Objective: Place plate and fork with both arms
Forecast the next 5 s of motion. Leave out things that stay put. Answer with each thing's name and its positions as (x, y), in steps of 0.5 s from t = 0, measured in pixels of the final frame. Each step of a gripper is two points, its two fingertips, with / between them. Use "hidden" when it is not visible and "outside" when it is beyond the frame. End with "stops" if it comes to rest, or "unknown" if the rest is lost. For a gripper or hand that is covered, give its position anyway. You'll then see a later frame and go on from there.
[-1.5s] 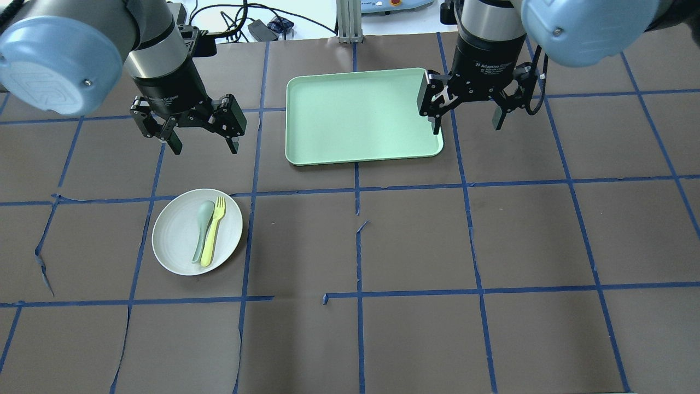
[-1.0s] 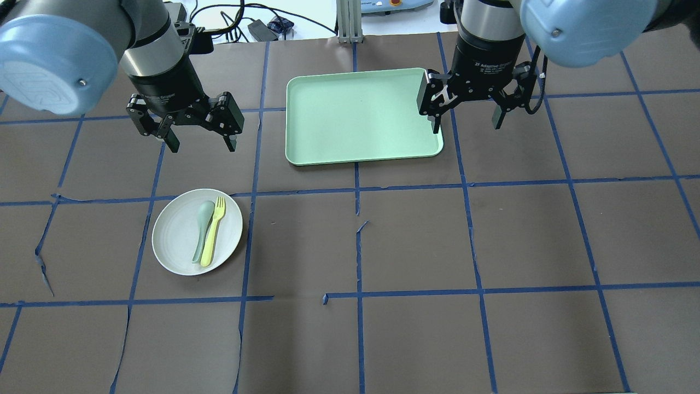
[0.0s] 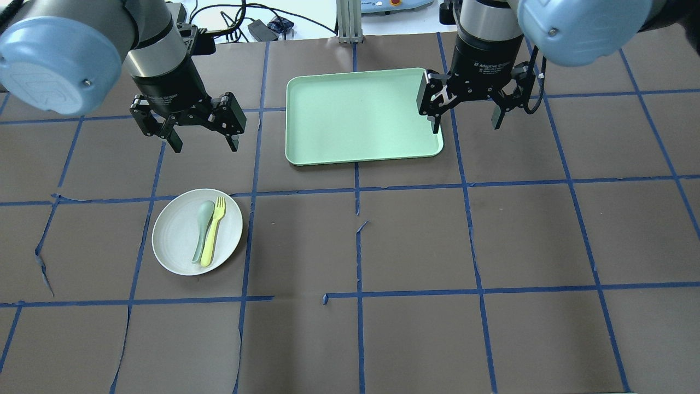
white round plate: (197, 231) (197, 231) (197, 231) (197, 231) (197, 231) (197, 231) (197, 231) (197, 231) (193, 217) (187, 190) (225, 163)
yellow plastic fork: (213, 231) (213, 231) (213, 231) (213, 231) (213, 231) (213, 231) (213, 231) (213, 231) (210, 217) (205, 191) (242, 164)
pale green spoon: (203, 228) (203, 228) (203, 228) (203, 228) (203, 228) (203, 228) (203, 228) (203, 228) (200, 214) (194, 189) (230, 163)
robot's left gripper: (182, 150)/(234, 148) (183, 148)/(234, 146) (183, 148)/(234, 147) (178, 150)/(229, 148) (127, 174)/(173, 169) (98, 214)/(139, 205) (131, 237)/(164, 228) (142, 240)/(171, 233) (157, 237)/(164, 235) (144, 207)/(145, 207) (176, 151)/(177, 151)
robot's right gripper: (437, 129)/(492, 126) (437, 131)/(492, 127) (437, 130)/(491, 126) (436, 133)/(491, 129) (439, 144)/(493, 139) (438, 149)/(491, 145) (439, 151)/(490, 146) (440, 156)/(492, 151) (442, 155)/(494, 150) stops

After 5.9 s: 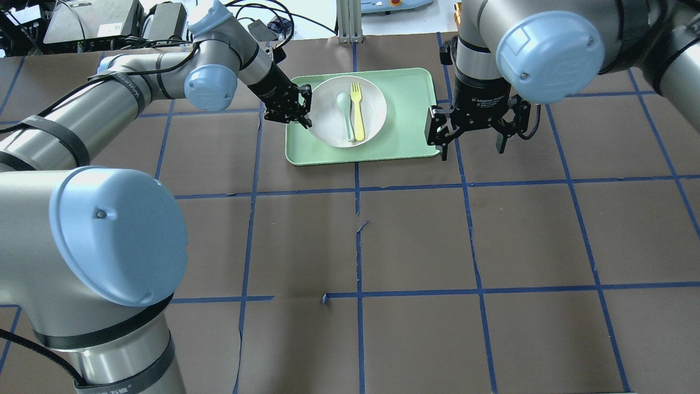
white round plate: (346, 112) (359, 116) stops
yellow plastic fork: (358, 111) (370, 115) (374, 118) stops
pale green spoon: (346, 113) (358, 118) stops
robot's left gripper: (308, 126)/(309, 125) (320, 129)/(321, 129) (322, 121)/(329, 117) (290, 116)/(320, 104) (234, 131)/(274, 124) (180, 136)/(224, 133) (174, 142)/(219, 140) (174, 144)/(219, 142) (175, 149)/(220, 146) stops
robot's right gripper: (446, 157)/(497, 151) (446, 158)/(497, 152) (445, 154)/(495, 148) (426, 123)/(472, 119) (389, 93)/(429, 94) (381, 96)/(405, 98) (373, 104)/(391, 106) (372, 112)/(389, 114) (370, 119)/(387, 121) (371, 121)/(386, 123) (376, 119)/(379, 119)

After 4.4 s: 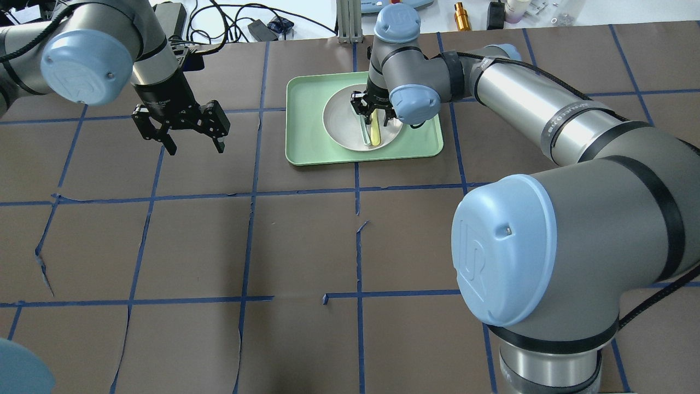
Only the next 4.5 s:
yellow plastic fork: (374, 118) (376, 116) (390, 107) (405, 97) (411, 107) (413, 116) stops
robot's left gripper: (176, 153)/(220, 150) (175, 153)/(219, 151) (173, 153)/(218, 150) (173, 152)/(217, 150) (174, 153)/(218, 150) (175, 153)/(219, 150) (174, 149)/(218, 146) (167, 139)/(215, 133) stops
robot's right gripper: (370, 121)/(386, 123) (376, 120)/(380, 121) (379, 101)/(383, 102) (404, 96)/(407, 97) (407, 112)/(410, 112) (410, 109)/(434, 108) (429, 98)/(468, 92) (443, 101)/(492, 98) (437, 114)/(490, 110) (432, 122)/(485, 119)

